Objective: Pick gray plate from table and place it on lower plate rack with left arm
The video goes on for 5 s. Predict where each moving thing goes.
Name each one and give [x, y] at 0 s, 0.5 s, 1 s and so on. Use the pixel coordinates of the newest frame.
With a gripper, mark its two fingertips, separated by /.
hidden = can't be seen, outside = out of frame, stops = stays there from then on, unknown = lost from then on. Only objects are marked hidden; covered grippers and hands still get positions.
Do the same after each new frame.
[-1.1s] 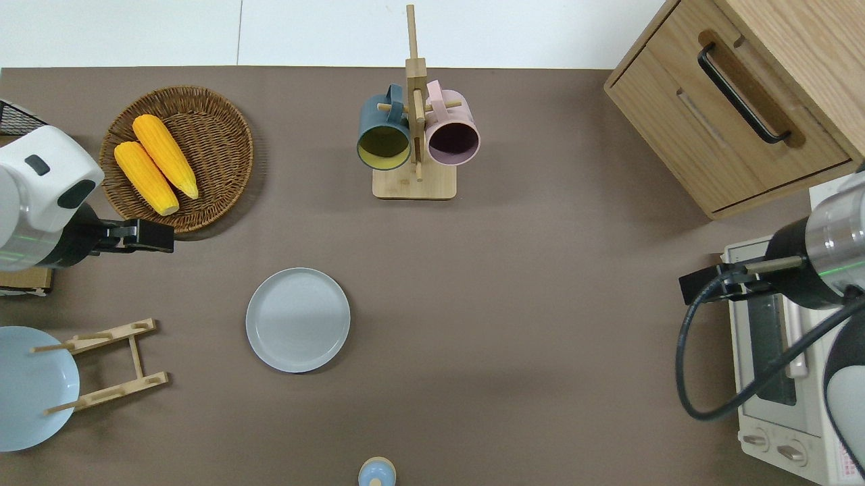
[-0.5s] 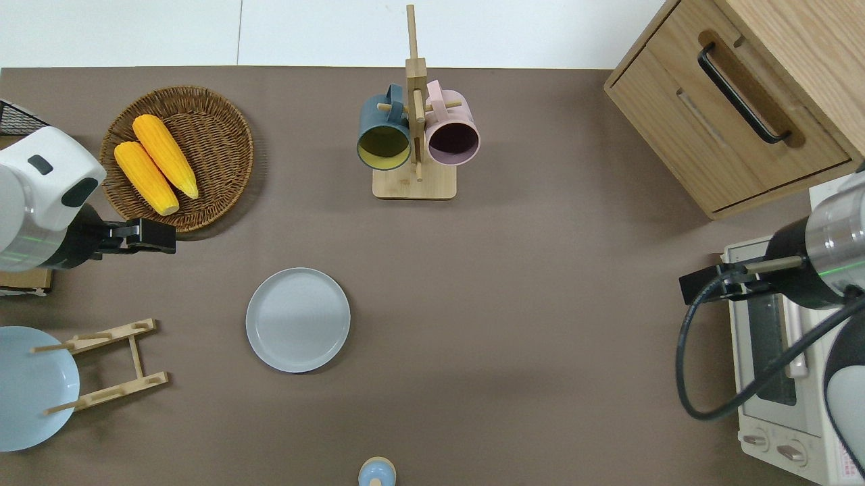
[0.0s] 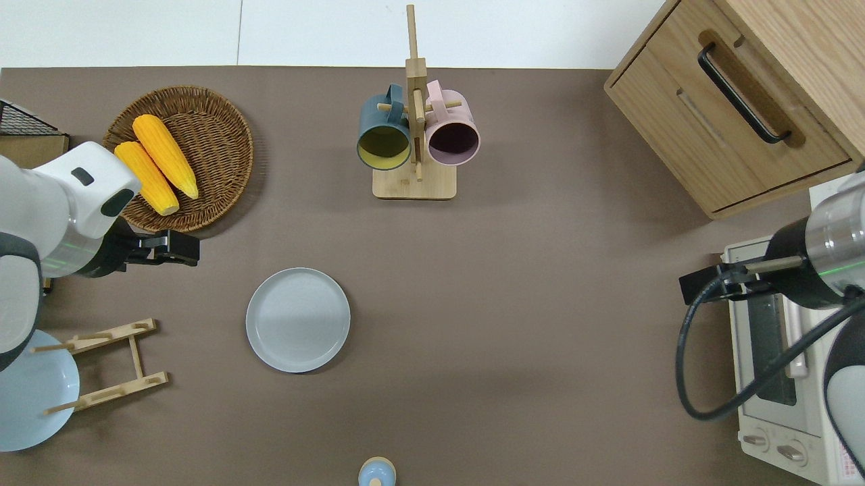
gray plate: [297, 320] [297, 320] [297, 320] [297, 320] [298, 319] [285, 312] [209, 295] [126, 320] [78, 354] [76, 368] [97, 365]
robot's left gripper: [223, 286]/[163, 292] [255, 310]/[203, 317] [270, 317]/[221, 323] [272, 317]/[228, 322] [255, 322]/[251, 322] [237, 304]/[235, 304] [157, 304]/[155, 304] [55, 330]/[53, 330] outside [27, 365]/[25, 365] [66, 362]/[48, 362]

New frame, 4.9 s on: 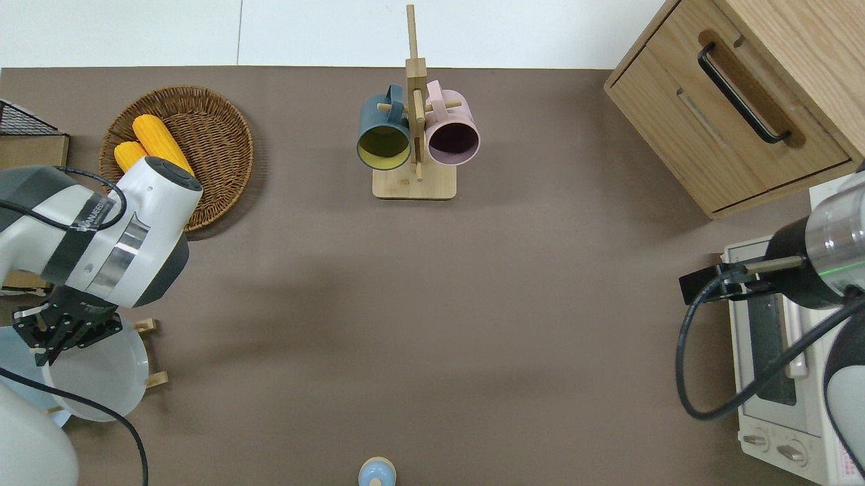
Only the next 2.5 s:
robot's left gripper: [52, 363]/[47, 363] [125, 348]/[55, 351] [198, 293]/[133, 306] [221, 263]/[154, 281] [188, 245]/[117, 257] [150, 240]/[73, 242]

